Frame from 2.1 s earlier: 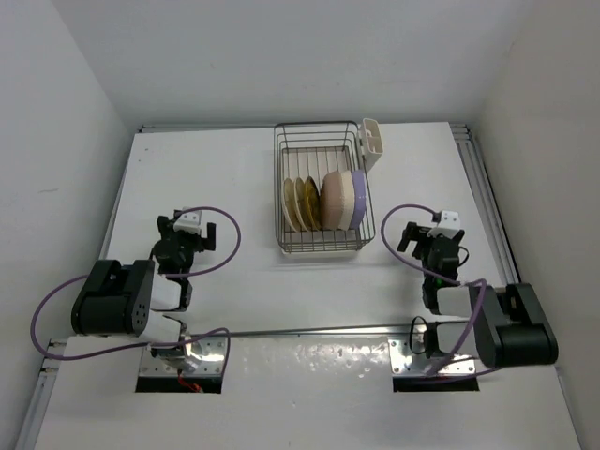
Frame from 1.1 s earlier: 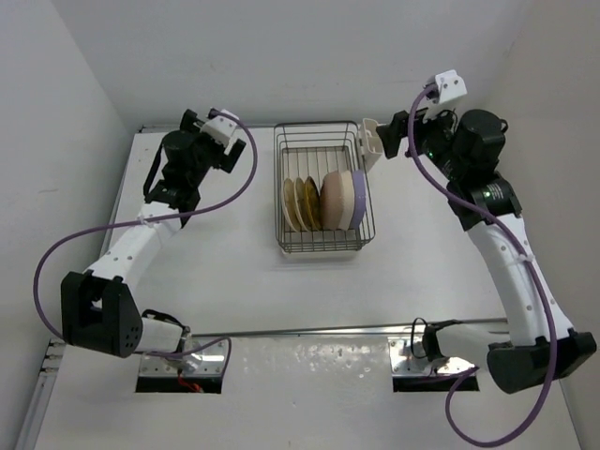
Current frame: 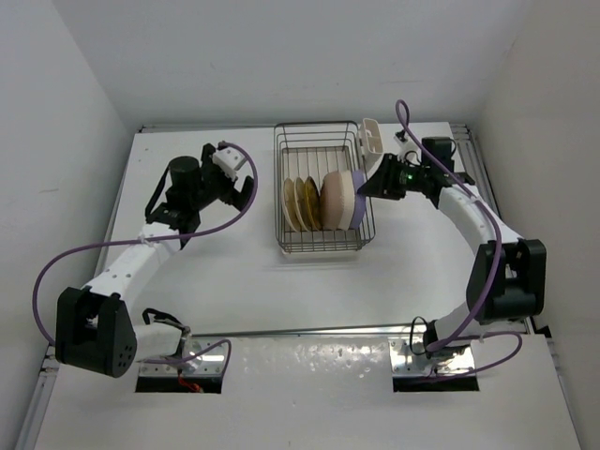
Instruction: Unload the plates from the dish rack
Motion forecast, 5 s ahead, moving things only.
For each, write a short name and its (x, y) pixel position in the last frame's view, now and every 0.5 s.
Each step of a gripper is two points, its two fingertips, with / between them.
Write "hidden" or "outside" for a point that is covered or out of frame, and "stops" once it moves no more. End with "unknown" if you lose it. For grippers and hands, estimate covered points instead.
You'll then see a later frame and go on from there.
purple square plate: (355, 200) (356, 199) (357, 194) (362, 185) (367, 182) (375, 178) (379, 168) (409, 162) (438, 193) (442, 195) (437, 188)
robot's left gripper: (231, 164)/(256, 186) (232, 165)/(257, 187) (233, 166)/(258, 188) (233, 166)/(258, 188) (235, 166)/(259, 189) (236, 166)/(260, 189) (238, 167)/(262, 190) (239, 167)/(262, 191) (237, 168)/(261, 191) (230, 161)/(255, 183) (213, 155)/(241, 173)
robot's right gripper: (359, 191)/(364, 192) (359, 192)/(360, 192) (364, 187)/(364, 187) (371, 178)/(371, 178) (379, 174)/(379, 175) (392, 165)/(392, 165) (397, 161)/(397, 161) (414, 147)/(414, 147) (440, 172)/(440, 173) (426, 187)/(427, 188) (418, 181)/(418, 181)

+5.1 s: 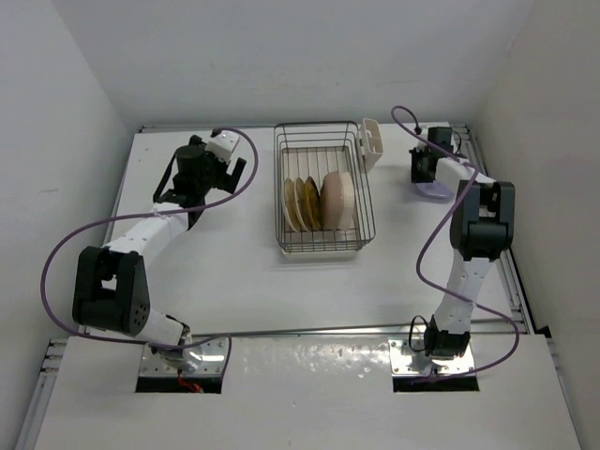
purple square plate: (436, 186) (430, 172) (427, 165) stops
cream square plate: (344, 200) (344, 200) (344, 200) (344, 200) (344, 200) (344, 200) (344, 200) (344, 200) (344, 200) (346, 196) (350, 189)
robot's left gripper: (206, 155)/(236, 171) (204, 153)/(233, 167) (204, 152)/(234, 168) (203, 150)/(233, 166) (203, 149)/(233, 164) (206, 151)/(236, 168) (223, 179)/(246, 199) (227, 186)/(250, 209) stops
robot's right gripper: (414, 179)/(415, 179) (410, 162)/(410, 162) (407, 161)/(408, 161) (406, 165)/(407, 165) (399, 162)/(418, 161) (406, 135)/(416, 135) (351, 172)/(359, 173) (347, 181)/(353, 184) (345, 186)/(347, 187) (348, 187)/(349, 188) (351, 180)/(352, 180)

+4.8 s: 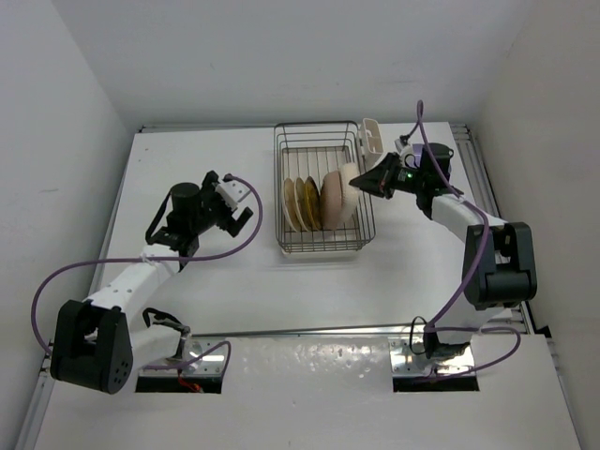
cream square plate: (348, 192) (353, 185) (354, 177) (372, 160) (400, 140) (438, 152) (441, 153) (435, 155) (431, 161) stops
robot's left gripper: (228, 189)/(250, 213) (229, 189)/(251, 213) (229, 189)/(251, 213) (229, 189)/(251, 214) (229, 189)/(251, 214) (226, 188)/(249, 211) (218, 177)/(243, 197) (211, 177)/(237, 196) (211, 176)/(237, 195) stops
robot's right gripper: (351, 182)/(351, 183) (360, 174)/(360, 175) (367, 168)/(367, 168) (379, 154)/(379, 154) (398, 139)/(398, 139) (426, 153)/(427, 153) (425, 153)/(426, 152) (419, 154)/(420, 154) (412, 165)/(412, 165) (404, 165)/(419, 162) (404, 155)/(435, 152)

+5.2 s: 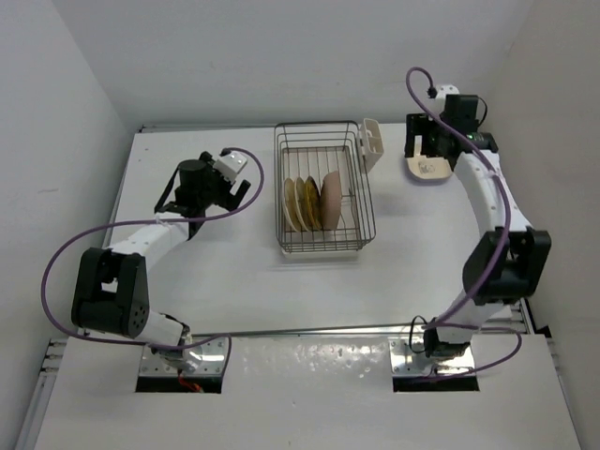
brown square plate: (331, 200) (331, 200) (331, 200) (331, 200) (331, 199) (329, 194) (332, 180) (356, 154) (409, 135) (438, 148) (432, 159)
robot's left gripper: (215, 173)/(241, 192) (221, 197)/(247, 215) (220, 212)/(246, 230) (222, 214)/(248, 230) (221, 213)/(248, 229) (221, 213)/(248, 229) (221, 213)/(248, 229) (221, 214)/(248, 230) (222, 216)/(248, 232) (220, 196)/(247, 213) (219, 196)/(245, 212)
robot's right gripper: (407, 149)/(438, 146) (364, 188)/(386, 187) (348, 188)/(369, 189) (341, 188)/(354, 190) (328, 193)/(332, 194) (326, 188)/(327, 189) (329, 177)/(330, 178) (345, 154)/(346, 154) (399, 138)/(400, 138) (422, 153)/(422, 153) (420, 166)/(420, 166)

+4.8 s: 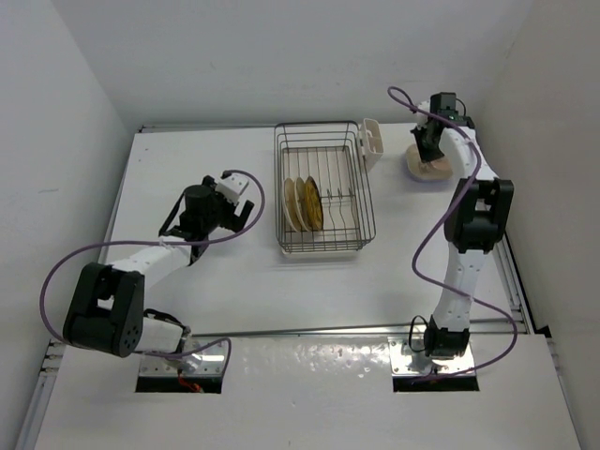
yellow patterned round plate: (313, 203) (313, 203) (313, 203) (313, 203) (313, 203) (313, 203) (313, 203) (312, 199) (312, 185) (346, 152) (398, 177)
robot's left gripper: (220, 196)/(246, 212) (219, 197)/(245, 213) (220, 196)/(245, 213) (219, 196)/(245, 212) (217, 200)/(244, 216) (218, 206)/(245, 223) (217, 208)/(244, 224) stops
robot's right gripper: (425, 161)/(426, 161) (416, 167)/(417, 167) (407, 169)/(426, 164) (418, 143)/(441, 143) (335, 158)/(354, 151) (306, 188)/(317, 184) (302, 197)/(308, 195) (307, 202)/(310, 201) (308, 190)/(310, 190) (338, 155)/(339, 155) (428, 164)/(429, 164)

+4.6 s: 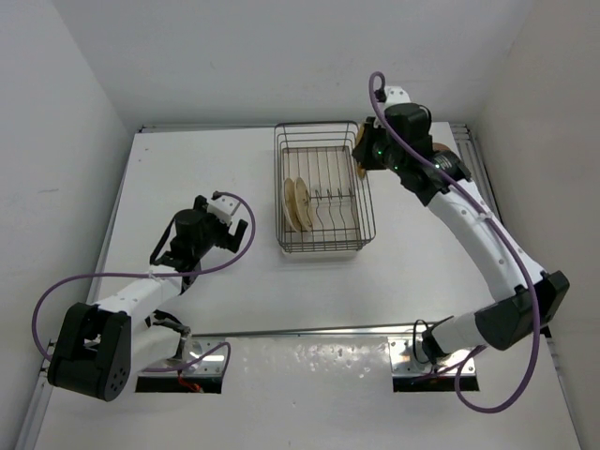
yellow patterned round plate: (362, 150) (412, 187) (457, 221) (453, 221) (445, 220) (437, 218) stops
robot's left gripper: (217, 212)/(244, 228) (216, 211)/(243, 227) (216, 210)/(243, 226) (216, 211)/(243, 227) (216, 211)/(243, 227) (216, 210)/(243, 227) (215, 210)/(242, 226) (191, 182)/(206, 186) (186, 201)/(206, 204) stops
robot's right gripper: (356, 151)/(357, 151) (436, 194)/(437, 194) (441, 218)/(442, 218) (430, 218)/(432, 217) (420, 221)/(425, 221) (412, 220)/(418, 219) (412, 178)/(429, 179) (304, 182)/(317, 175) (291, 196)/(302, 192) (292, 201)/(299, 200) (295, 201)/(298, 201)

